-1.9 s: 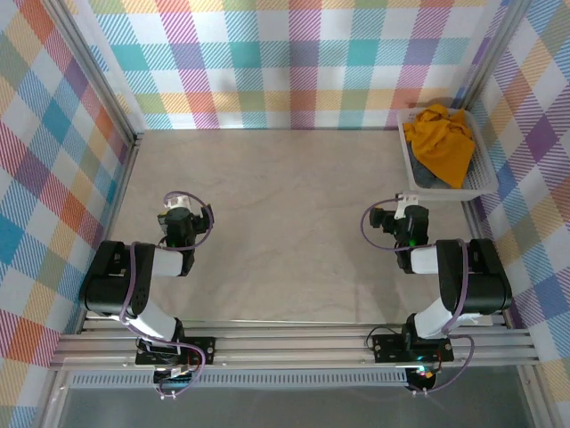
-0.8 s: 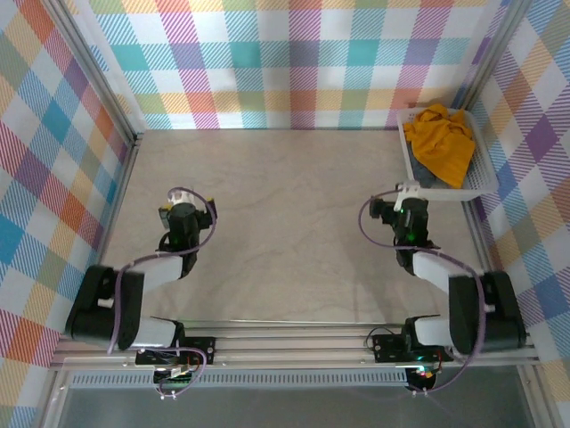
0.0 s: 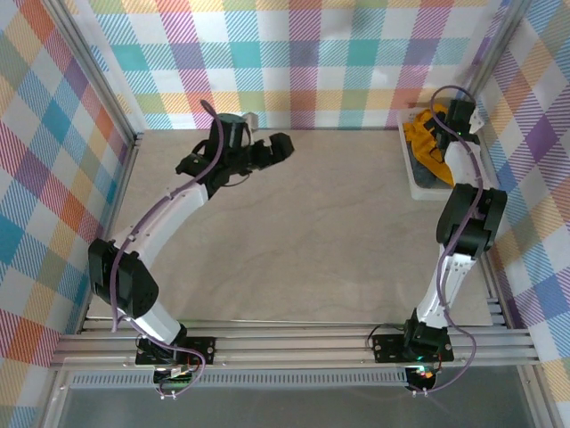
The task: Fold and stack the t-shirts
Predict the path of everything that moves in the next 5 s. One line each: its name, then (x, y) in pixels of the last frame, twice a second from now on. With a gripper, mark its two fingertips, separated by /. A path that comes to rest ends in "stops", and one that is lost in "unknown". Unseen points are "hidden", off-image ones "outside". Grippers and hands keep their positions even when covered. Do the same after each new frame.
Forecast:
orange t-shirt: (440, 144) (436, 140) (437, 128) (411, 82) (295, 193) (272, 214) (272, 214) (272, 215) (279, 216) (293, 195) (273, 204)
robot's left gripper: (262, 157)/(288, 145) (266, 153)/(291, 144) (265, 153)/(290, 143) (245, 165)/(275, 154) (194, 169)/(229, 154) (194, 216)/(221, 202) (207, 251)/(227, 241) (217, 253)/(218, 252) (207, 236)/(207, 235) (198, 190)/(199, 190) (193, 203)/(193, 203)
robot's right gripper: (436, 124)/(455, 147) (433, 136)/(438, 144) (434, 120)/(434, 120) (423, 27)/(423, 27) (266, 166)/(281, 162) (324, 187)/(340, 191) (309, 220)/(325, 223) (312, 228)/(328, 231) (340, 206)/(340, 206) (364, 139)/(364, 139) (342, 180)/(357, 186)

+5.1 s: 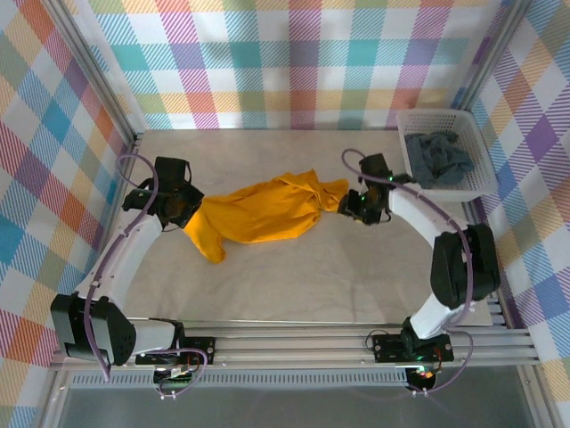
orange t-shirt: (264, 212) (262, 209) (260, 193) (253, 164) (235, 177) (263, 214) (263, 214) (263, 214) (264, 213) (268, 215) (268, 215)
robot's left gripper: (193, 204)/(193, 204) (194, 194)/(195, 193) (192, 176)/(193, 175) (144, 130)/(144, 129) (108, 95)/(108, 94) (206, 162)/(220, 144) (211, 252)/(223, 241) (220, 272)/(231, 261) (219, 279)/(232, 268) (186, 284)/(197, 269) (226, 288)/(240, 276)
robot's right gripper: (341, 212)/(353, 217) (307, 221)/(319, 225) (313, 199)/(313, 199) (344, 133)/(344, 133) (350, 154)/(350, 154) (332, 176)/(344, 183) (315, 256)/(327, 252) (316, 258)/(322, 255) (339, 228)/(339, 228) (370, 243)/(370, 243) (371, 244)/(371, 244)

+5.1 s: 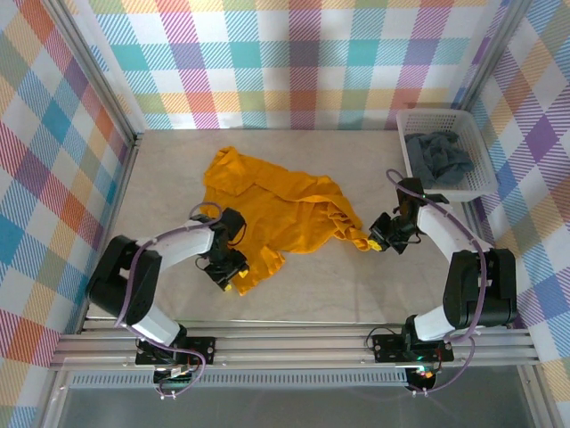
orange t-shirt: (268, 215) (270, 218) (271, 219) (272, 221) (270, 223) (266, 222) (266, 222) (266, 219) (267, 198) (278, 150) (248, 159)
robot's left gripper: (230, 286)/(241, 277) (218, 278)/(218, 278) (212, 274)/(213, 274) (209, 274)/(210, 274) (187, 272)/(188, 271) (187, 270)/(188, 270) (189, 265)/(189, 265) (191, 264)/(191, 264) (194, 198)/(195, 197) (153, 111)/(153, 110) (84, 43)/(84, 42)
robot's right gripper: (371, 244)/(371, 244) (391, 252)/(398, 263) (339, 244)/(356, 245) (354, 231)/(354, 232) (384, 198)/(385, 198) (382, 207)/(395, 213) (359, 244)/(372, 249) (361, 241)/(362, 241) (355, 170)/(355, 170) (381, 105)/(381, 105) (400, 81)/(400, 81)

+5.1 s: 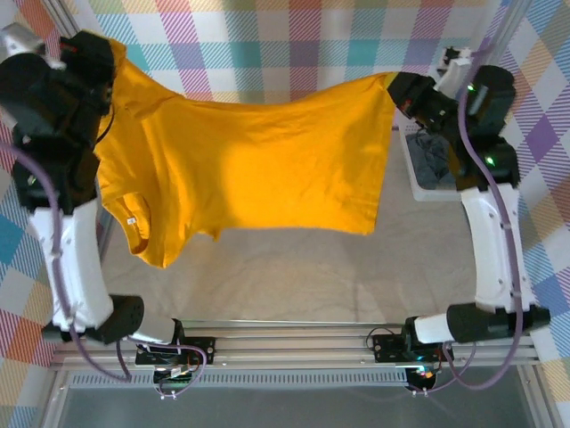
orange t-shirt: (242, 161) (257, 151) (281, 114) (283, 167) (287, 168) (288, 169) (275, 205) stops
robot's left gripper: (99, 37)/(99, 36) (158, 49)/(158, 49) (160, 77)/(160, 77) (208, 234)/(216, 215) (219, 195)/(222, 189) (220, 197)/(223, 193) (204, 245)/(207, 240) (198, 230)/(202, 224) (209, 282)/(215, 276) (215, 307)/(225, 297) (219, 305)/(224, 300)
robot's right gripper: (389, 79)/(389, 79) (366, 62)/(366, 62) (420, 79)/(420, 79) (384, 201)/(392, 213) (367, 190)/(375, 197) (357, 192)/(364, 198) (355, 245)/(363, 249) (355, 219)/(365, 225) (370, 229)/(380, 236) (369, 238)/(378, 246) (370, 240)/(380, 247)

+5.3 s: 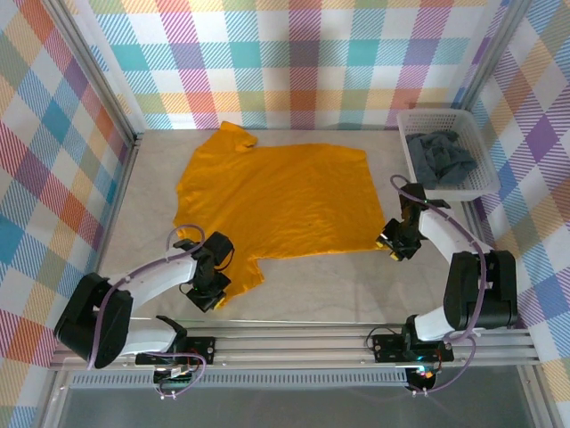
orange t-shirt: (272, 208) (269, 213) (269, 213) (270, 216) (271, 222) (268, 209) (268, 202) stops
robot's left gripper: (217, 304)/(217, 304) (209, 311)/(209, 311) (209, 309)/(210, 309) (205, 311)/(206, 310) (205, 284)/(206, 284) (209, 225)/(209, 225) (206, 197)/(207, 196) (201, 191)/(202, 191) (195, 193)/(195, 192) (192, 193)/(192, 193) (187, 199)/(198, 190)
robot's right gripper: (382, 246)/(391, 253) (383, 246)/(390, 253) (383, 251)/(388, 256) (387, 258)/(387, 258) (386, 265)/(386, 265) (380, 234)/(380, 234) (381, 220)/(381, 220) (382, 217)/(382, 217) (382, 212)/(382, 212) (378, 209)/(378, 209) (373, 205)/(380, 213)

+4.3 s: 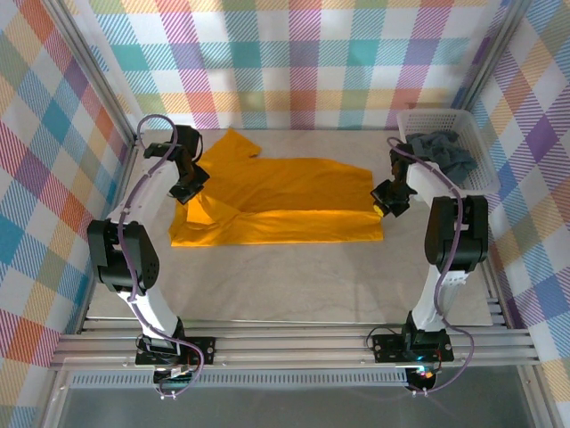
orange t-shirt: (268, 198) (268, 198) (268, 198) (266, 205) (263, 218) (262, 227) stops
robot's left gripper: (192, 193)/(193, 192) (193, 196)/(193, 196) (177, 215)/(189, 204) (184, 242)/(187, 238) (172, 269)/(175, 265) (185, 255)/(194, 240) (209, 269)/(214, 254) (214, 255)/(215, 254) (226, 230)/(226, 230) (237, 224)/(237, 224) (243, 223)/(243, 222)
robot's right gripper: (380, 211)/(380, 211) (378, 210)/(378, 210) (372, 202)/(383, 213) (359, 226)/(365, 230) (355, 250)/(363, 256) (336, 224)/(349, 233) (325, 220)/(337, 230) stops

